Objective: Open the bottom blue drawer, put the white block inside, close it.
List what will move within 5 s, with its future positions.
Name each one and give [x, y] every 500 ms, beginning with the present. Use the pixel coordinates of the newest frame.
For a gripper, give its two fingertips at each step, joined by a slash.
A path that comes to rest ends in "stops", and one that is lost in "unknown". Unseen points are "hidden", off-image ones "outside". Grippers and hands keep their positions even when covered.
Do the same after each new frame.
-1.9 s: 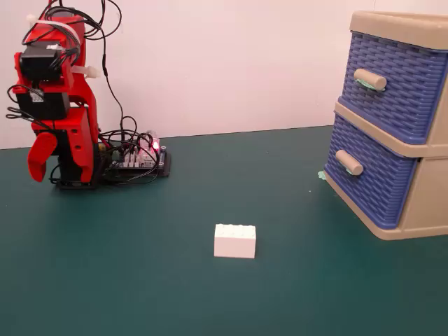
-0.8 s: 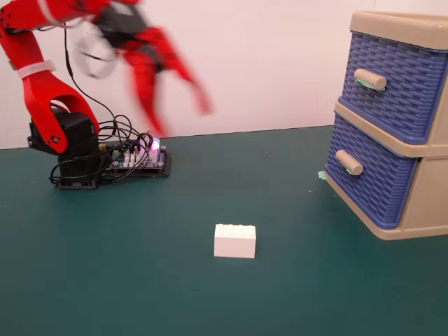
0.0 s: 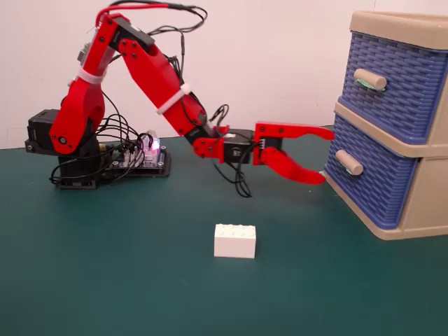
blue woven drawer: [394, 169] [394, 169] [396, 168] [372, 169] [355, 170] stops
red robot gripper: [324, 180]/[333, 136] [354, 192]/[364, 155] [359, 178]/[364, 156] [326, 180]/[333, 160] [260, 158]/[271, 127] [177, 140]/[215, 107] [184, 128]/[218, 116] [208, 167]/[236, 157] [250, 214]/[267, 195] [223, 236]/[240, 217] [227, 259]/[243, 231]

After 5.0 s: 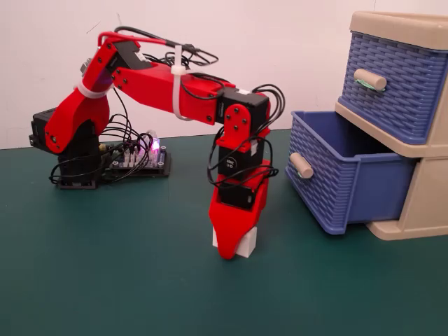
white block: [234, 238] [232, 232] [263, 71] [323, 85] [339, 95] hidden hidden hidden hidden hidden hidden
blue woven drawer: [354, 170] [354, 170] [354, 170] [354, 170] [354, 170] [354, 170] [357, 170] [376, 169] [394, 168] stops
red robot gripper: [227, 259]/[243, 231] [225, 248]/[244, 224] [253, 93]/[280, 70] [314, 100]/[335, 78] [316, 104]/[339, 82] [263, 115]/[299, 99] [250, 138]/[291, 125] [298, 166]/[333, 147] [314, 174]/[347, 153] [164, 104]/[216, 89] [78, 147]/[129, 140]

